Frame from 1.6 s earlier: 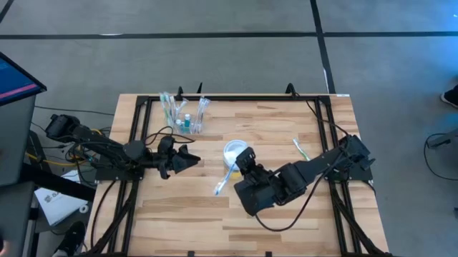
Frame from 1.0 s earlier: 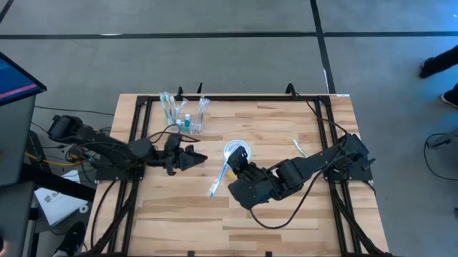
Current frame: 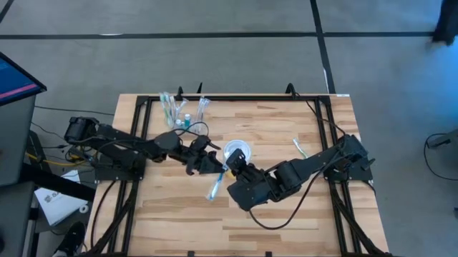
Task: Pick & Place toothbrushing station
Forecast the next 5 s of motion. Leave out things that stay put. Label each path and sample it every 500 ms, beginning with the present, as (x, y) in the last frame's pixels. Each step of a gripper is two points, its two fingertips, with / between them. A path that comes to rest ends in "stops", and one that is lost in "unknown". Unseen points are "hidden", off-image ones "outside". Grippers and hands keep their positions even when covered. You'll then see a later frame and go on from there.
blue wrapped toothbrush: (220, 177) (219, 174) (219, 172) (219, 169) (218, 156) (207, 143) (198, 132) (196, 125) (194, 122) (192, 119) (192, 116)
robot's left gripper: (227, 169)/(225, 170) (228, 169)/(227, 170) (227, 170)/(227, 170) (228, 165)/(228, 165) (229, 155)/(229, 155) (211, 139)/(211, 139) (203, 126)/(203, 127) (200, 120)/(200, 121) (195, 116)/(196, 116) (193, 111)/(193, 111) (192, 107)/(193, 107)
robot's right gripper: (228, 163)/(228, 163) (226, 163)/(226, 163) (226, 162)/(226, 162) (233, 162)/(231, 159) (242, 161)/(240, 156) (247, 159)/(246, 154) (249, 155)/(249, 149) (253, 152)/(253, 147) (256, 152)/(256, 146) stops

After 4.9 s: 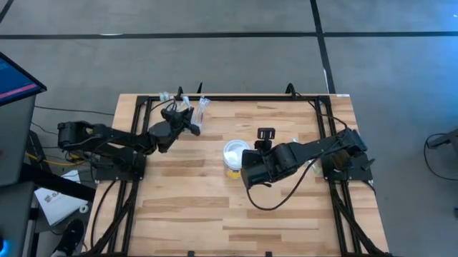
robot's left gripper: (192, 108)/(193, 108) (195, 105)/(196, 105) (198, 107)/(199, 108) (198, 109)/(199, 109) (199, 112)/(200, 113) (201, 114)/(202, 114) (200, 112)/(203, 114) (199, 112)/(204, 115) (198, 106)/(204, 109) (200, 110)/(205, 114) (206, 125)/(211, 131)
robot's right gripper: (255, 150)/(255, 144) (254, 147)/(254, 142) (254, 147)/(254, 142) (253, 147)/(254, 142) (253, 147)/(254, 142) (253, 147)/(254, 142) (252, 148)/(253, 142) (252, 147)/(253, 142) (252, 147)/(253, 142) (253, 140)/(254, 135) (256, 126)/(258, 121)

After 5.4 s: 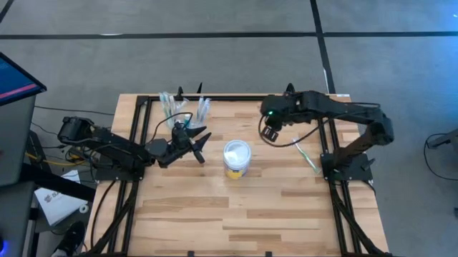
green wrapped toothbrush: (306, 156) (306, 156) (306, 156) (306, 156) (306, 156) (306, 156) (306, 156) (305, 155) (303, 151) (300, 151) (294, 148)
robot's right gripper: (267, 120)/(270, 115) (282, 125)/(285, 122) (289, 136)/(292, 134) (294, 145)/(297, 142) (297, 147)/(300, 144) (297, 146)/(300, 144) (297, 149)/(301, 145) (295, 150)/(299, 147) (295, 147)/(295, 146) (290, 147)/(291, 146) (284, 143)/(284, 143)

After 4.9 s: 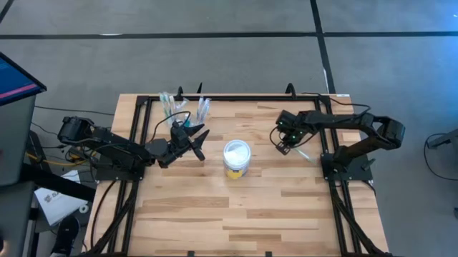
green wrapped toothbrush: (297, 150) (283, 141) (268, 132) (254, 123) (244, 116) (235, 112) (231, 118) (230, 125) (229, 125) (228, 127) (226, 128)
robot's left gripper: (204, 125)/(209, 130) (204, 125)/(209, 130) (205, 125)/(209, 130) (208, 128)/(212, 133) (209, 128)/(212, 134) (211, 127)/(213, 133) (213, 128)/(215, 134) (226, 129)/(227, 135) (231, 129)/(232, 135) (231, 124)/(233, 130) (232, 125)/(234, 130)
robot's right gripper: (286, 145)/(286, 144) (274, 137)/(274, 137) (261, 127)/(261, 127) (248, 120)/(248, 119) (239, 110)/(239, 110) (231, 107)/(231, 107) (228, 116)/(228, 115) (227, 124)/(227, 123) (227, 124)/(227, 124) (225, 126)/(225, 125) (223, 126)/(223, 126)

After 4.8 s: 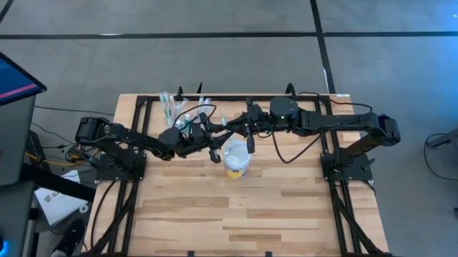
green wrapped toothbrush: (226, 128) (226, 128) (226, 128) (223, 126) (215, 120) (207, 117) (203, 116) (199, 113) (198, 111) stops
robot's left gripper: (232, 125)/(234, 131) (233, 127)/(233, 128) (232, 126)/(232, 127) (229, 121)/(229, 122) (219, 117)/(219, 117) (211, 115)/(211, 116) (207, 113)/(207, 113) (202, 110)/(203, 111) (200, 107)/(201, 108) stops

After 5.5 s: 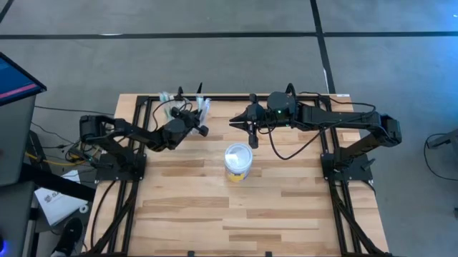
robot's left gripper: (200, 109)/(201, 109) (200, 112)/(201, 112) (200, 113)/(202, 113) (199, 111)/(203, 113) (200, 107)/(205, 110) (204, 111)/(208, 115) (197, 123)/(199, 129) (188, 136)/(189, 143) (180, 136)/(181, 143) (179, 140)/(180, 146) (178, 145)/(179, 151)
robot's right gripper: (229, 125)/(229, 122) (229, 125)/(229, 122) (229, 125)/(229, 122) (229, 125)/(229, 122) (229, 125)/(229, 122) (229, 126)/(229, 124) (233, 138)/(233, 138) (259, 150)/(259, 150) (279, 146)/(279, 146) (297, 138)/(297, 138) (291, 146)/(291, 146)

